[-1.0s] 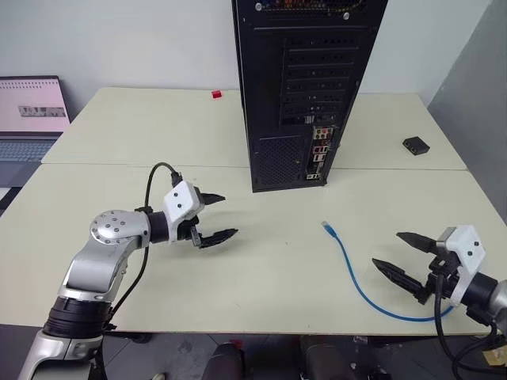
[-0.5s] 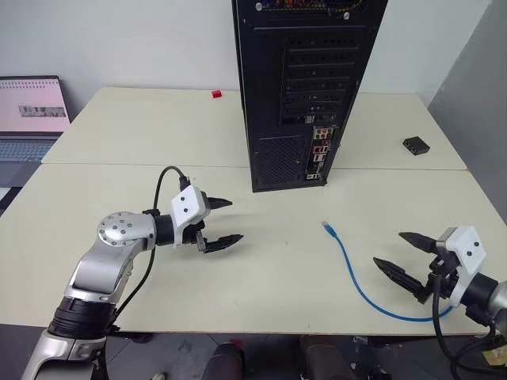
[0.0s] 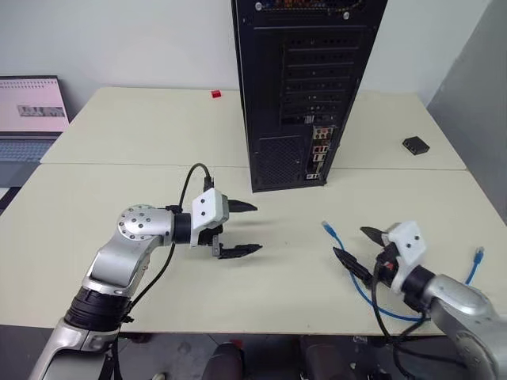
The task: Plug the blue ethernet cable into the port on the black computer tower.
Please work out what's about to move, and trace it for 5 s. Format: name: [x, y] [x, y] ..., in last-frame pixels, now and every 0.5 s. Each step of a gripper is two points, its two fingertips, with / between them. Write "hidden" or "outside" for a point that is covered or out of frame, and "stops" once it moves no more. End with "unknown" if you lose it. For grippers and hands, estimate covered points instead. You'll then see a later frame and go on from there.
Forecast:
blue ethernet cable: [401, 283] [401, 283] [400, 284] [384, 284] [382, 284] [379, 284] [379, 281] [380, 273] [379, 268] stops
left gripper: [258, 209]/[263, 246] [264, 212]/[267, 250] [267, 215]/[269, 253] [284, 226]/[279, 264] [283, 236]/[280, 260] [282, 245]/[280, 256] [285, 244]/[283, 251] [290, 228]/[286, 238] [288, 221]/[283, 230] stops
right gripper: [360, 228]/[333, 247] [344, 229]/[320, 241] [333, 232]/[327, 236] [297, 245]/[294, 250] [293, 246]/[290, 252] [289, 248]/[287, 254] [295, 241]/[288, 261] [307, 220]/[291, 245] [299, 220]/[284, 238] [292, 222]/[280, 236] [288, 223]/[285, 229]

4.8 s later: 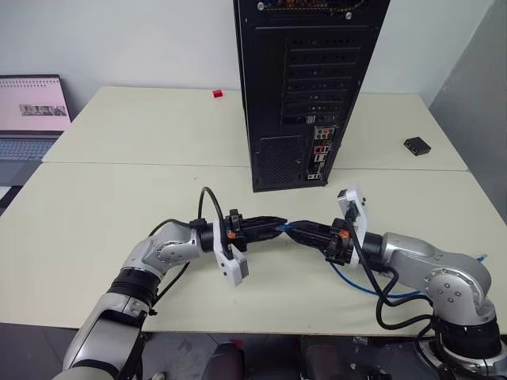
blue ethernet cable: [377, 268] [376, 268] [383, 255] [389, 242] [390, 234] [388, 233] [386, 231] [383, 230] [381, 229] [378, 228] [374, 227]
left gripper: [288, 220]/[284, 230] [288, 219]/[284, 230] [277, 201]/[285, 221] [267, 186]/[287, 209] [265, 178]/[292, 196] [267, 177]/[295, 195] [266, 178]/[295, 196] stops
right gripper: [288, 223]/[284, 230] [289, 223]/[286, 229] [311, 195]/[307, 200] [327, 169]/[322, 173] [328, 156]/[324, 159] [328, 155]/[323, 158] [326, 153]/[321, 157] [321, 153]/[317, 156] [319, 154]/[314, 157] [319, 152]/[314, 155] [317, 150]/[311, 153]

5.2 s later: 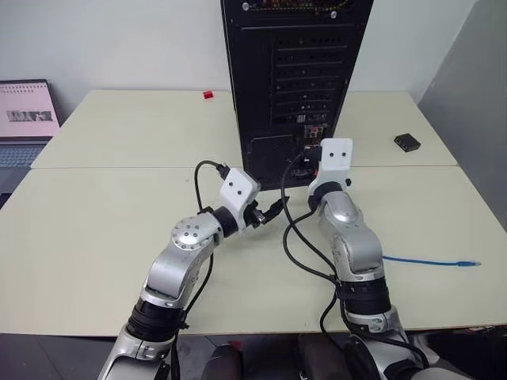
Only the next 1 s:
left gripper: [261, 178]/[290, 196] [252, 172]/[274, 192] [242, 166]/[255, 189]
right gripper: [316, 149]/[311, 152] [331, 156]/[313, 165] [350, 164]/[316, 180]

